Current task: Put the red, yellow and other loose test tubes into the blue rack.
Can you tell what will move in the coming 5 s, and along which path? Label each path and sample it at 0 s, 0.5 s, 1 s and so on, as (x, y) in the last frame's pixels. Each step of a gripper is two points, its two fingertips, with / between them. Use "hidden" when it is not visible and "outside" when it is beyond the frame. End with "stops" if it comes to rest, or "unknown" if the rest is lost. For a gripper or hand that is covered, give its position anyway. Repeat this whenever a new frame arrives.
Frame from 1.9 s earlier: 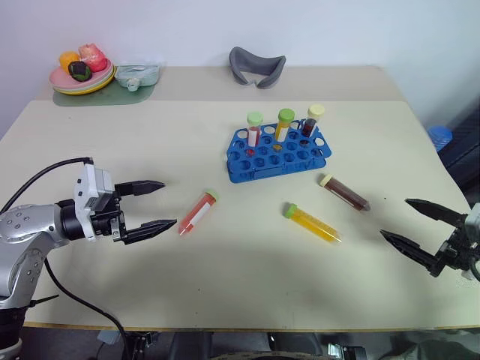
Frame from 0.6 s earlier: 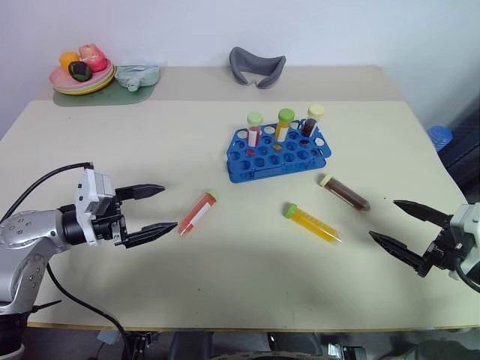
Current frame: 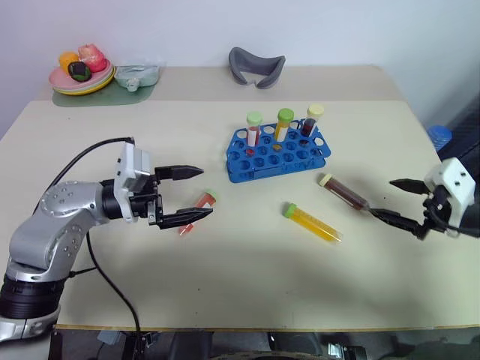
brown test tube with cream cap: (344, 193) (344, 193) (347, 188) (349, 183) (341, 183) (333, 132) (327, 96) (318, 117) (321, 123) (321, 132) (319, 137)
left gripper: (204, 171)/(213, 210) (212, 180)/(218, 220) (214, 181)/(219, 220) (215, 182)/(222, 221) (216, 181)/(223, 219) (212, 180)/(221, 217) (207, 177)/(219, 213) stops
right gripper: (389, 182)/(367, 209) (360, 174)/(341, 195) (356, 178)/(338, 196) (349, 174)/(332, 191) (343, 176)/(330, 188) (339, 125)/(322, 131) (337, 91)/(316, 92) (328, 111)/(310, 112) (331, 117)/(312, 117) (330, 127)/(310, 128) (335, 137)/(314, 145)

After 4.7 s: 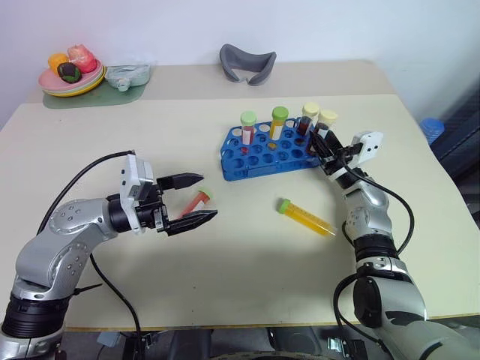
yellow test tube with green cap: (307, 218) (307, 218) (307, 218) (307, 218) (307, 218) (308, 217) (309, 216) (295, 195) (277, 159) (283, 125) (290, 126)
left gripper: (204, 177)/(218, 211) (205, 180)/(214, 217) (207, 183)/(212, 222) (214, 191)/(212, 232) (217, 195)/(213, 237) (218, 196)/(215, 238) (218, 197)/(215, 238) (217, 198)/(214, 238) (215, 197)/(214, 236) (211, 194)/(213, 232) (204, 192)/(209, 229)
right gripper: (329, 130)/(310, 130) (339, 142)/(316, 154) (342, 157)/(318, 178) (318, 185)/(299, 207) (309, 198)/(291, 219) (310, 200)/(291, 218) (307, 204)/(295, 216) (294, 183)/(283, 191) (282, 144)/(264, 150) (296, 109)/(271, 110) (302, 113)/(281, 113)

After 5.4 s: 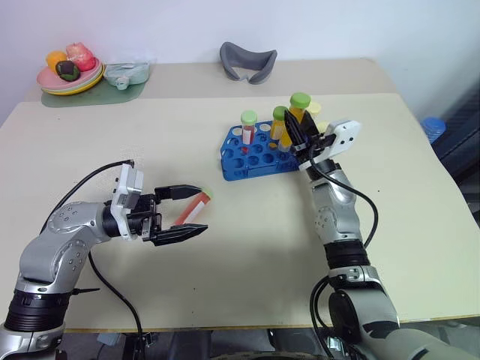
yellow test tube with green cap: (293, 123) (296, 128) (295, 133) (293, 134) (292, 133) (294, 135) (292, 135) (289, 137) (288, 144) (288, 148) (291, 148)
left gripper: (202, 190)/(209, 227) (201, 188)/(208, 223) (198, 187)/(205, 223) (198, 186)/(205, 222) (197, 187)/(205, 223) (197, 182)/(208, 217) (198, 176)/(211, 208) (198, 176)/(212, 209) (198, 177)/(212, 210) (196, 177)/(212, 209) (192, 175)/(210, 204)
right gripper: (306, 110)/(285, 110) (311, 118)/(289, 115) (310, 123)/(289, 120) (307, 125)/(287, 122) (306, 124)/(286, 121) (308, 127)/(288, 124) (306, 127)/(286, 124) (302, 129)/(282, 127) (300, 130)/(279, 132) (306, 134)/(282, 142) (318, 153)/(294, 164)

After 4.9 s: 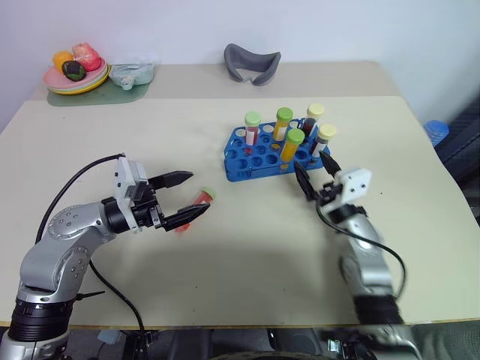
red test tube with light green cap: (193, 211) (195, 210) (197, 210) (198, 210) (198, 210) (197, 210) (191, 209) (216, 167) (235, 119) (252, 115) (268, 130)
left gripper: (193, 174)/(211, 204) (187, 178)/(207, 205) (181, 183)/(203, 205) (184, 185)/(206, 205) (190, 188)/(209, 205) (197, 194)/(212, 203) (193, 195)/(206, 202) (220, 148)/(231, 153) (230, 94)/(248, 100) (244, 91)/(264, 95) (263, 107)/(281, 113)
right gripper: (319, 151)/(294, 160) (311, 161)/(294, 180) (303, 171)/(295, 199) (301, 175)/(295, 206) (304, 170)/(298, 201) (307, 172)/(299, 202) (309, 174)/(301, 204) (310, 168)/(301, 199) (312, 159)/(299, 188) (314, 155)/(298, 182) (315, 156)/(298, 183)

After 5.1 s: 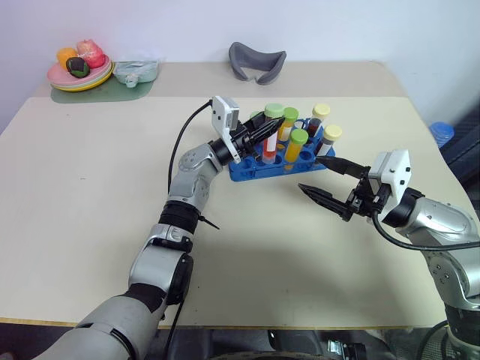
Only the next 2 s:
red test tube with light green cap: (271, 133) (267, 137) (266, 139) (261, 148) (260, 150)
left gripper: (267, 112)/(285, 118) (265, 118)/(283, 126) (265, 120)/(282, 129) (243, 123)/(264, 141) (202, 152)/(222, 176)
right gripper: (315, 157)/(298, 184) (316, 155)/(298, 181) (315, 153)/(297, 179) (319, 165)/(300, 190) (356, 199)/(334, 218)

